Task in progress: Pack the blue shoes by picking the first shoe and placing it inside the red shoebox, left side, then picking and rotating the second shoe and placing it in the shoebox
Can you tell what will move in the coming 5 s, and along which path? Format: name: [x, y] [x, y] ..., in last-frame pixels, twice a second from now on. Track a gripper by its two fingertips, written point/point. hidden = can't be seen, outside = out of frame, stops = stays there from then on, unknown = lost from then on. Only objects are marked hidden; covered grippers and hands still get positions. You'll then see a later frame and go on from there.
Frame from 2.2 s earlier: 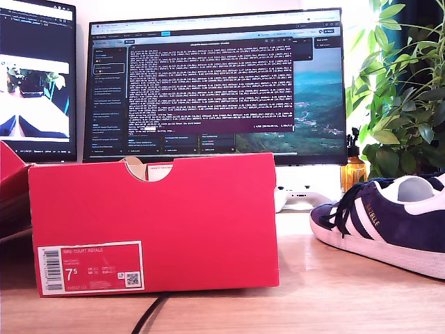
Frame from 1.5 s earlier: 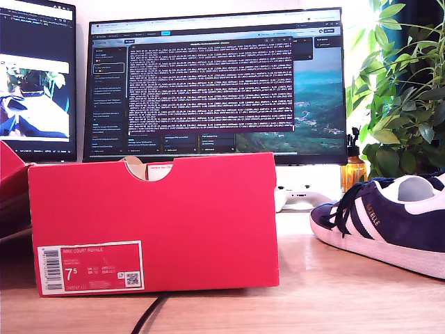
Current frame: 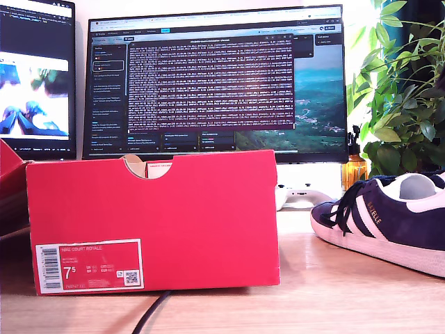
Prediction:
blue sneaker with white stripes: [394, 225] [394, 225] [394, 225] [394, 225] [391, 221] [341, 165] [241, 83] [182, 123] [158, 163] [143, 199] [141, 207]
left gripper: outside [18, 223]/[16, 212] [34, 226]/[38, 214] stops
right gripper: outside [421, 111]/[439, 117] [409, 164]/[432, 166] [403, 219]/[424, 209] [387, 236]/[408, 222] [323, 172]/[346, 165] [210, 71]/[240, 82] [148, 108]/[181, 124] [134, 147]/[166, 164] [131, 181]/[160, 198] [147, 150]/[173, 168]

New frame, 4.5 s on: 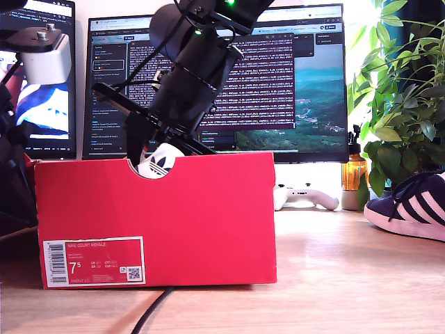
blue sneaker with white stripes: [143, 199] [141, 207] [140, 215] [139, 219] stops
blue sneaker with white stripes: [430, 207] [430, 207] [430, 207] [430, 207] [430, 207] [430, 207] [430, 207] [430, 207] [427, 207] [408, 199] [378, 146]
right gripper: [131, 181]/[160, 198] [147, 150]/[173, 168] [163, 118]/[187, 137] [214, 102]/[236, 116] [319, 107]/[339, 110] [423, 113]/[442, 103] outside outside outside outside [414, 126]/[429, 132]

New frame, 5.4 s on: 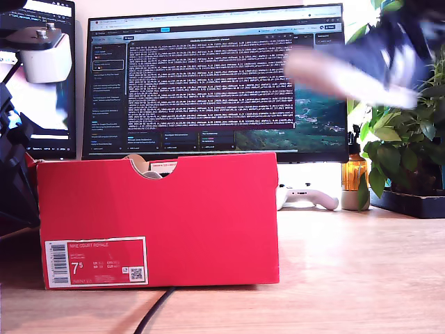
red shoebox: [159, 221] [159, 221] [160, 221] [161, 221] [164, 221] [165, 221] [165, 221] [166, 221] stops
blue sneaker with white stripes: [140, 220] [140, 220] [142, 220] [143, 220] [145, 220] [146, 220] [146, 220] [147, 220] stops
blue sneaker with white stripes: [363, 65] [280, 35] [249, 64] [222, 98] [220, 148] [227, 177] [226, 200] [223, 213] [224, 218] stops
left gripper: [38, 225]/[42, 216] [38, 225]/[42, 216] [39, 226]/[43, 217] [41, 226]/[44, 217] [43, 227]/[46, 218] [44, 227]/[47, 218] [44, 228]/[48, 219] [45, 228]/[48, 219] [46, 227]/[50, 219] [43, 220]/[44, 214] [17, 187]/[11, 188]
right gripper: [388, 47]/[403, 54] [291, 14]/[303, 21] [259, 43]/[270, 49] [232, 77]/[242, 84] [226, 129]/[237, 134] [219, 157]/[230, 162] [214, 170]/[224, 174] [215, 164]/[223, 166] [224, 135]/[229, 136] [237, 123]/[241, 123] [260, 130]/[264, 130]

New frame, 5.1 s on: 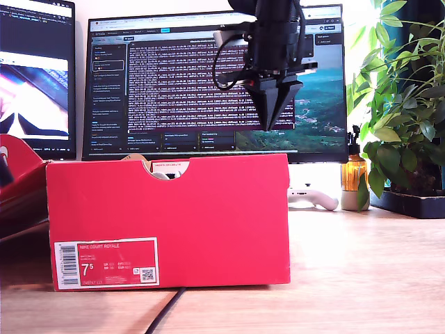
left gripper: [12, 181]/[5, 182] [14, 126]/[7, 129] outside outside outside outside outside outside outside outside outside
right gripper: [265, 131]/[269, 131] [295, 122]/[299, 122] [342, 117]/[346, 117] [394, 120]/[398, 120] outside outside outside outside outside outside outside

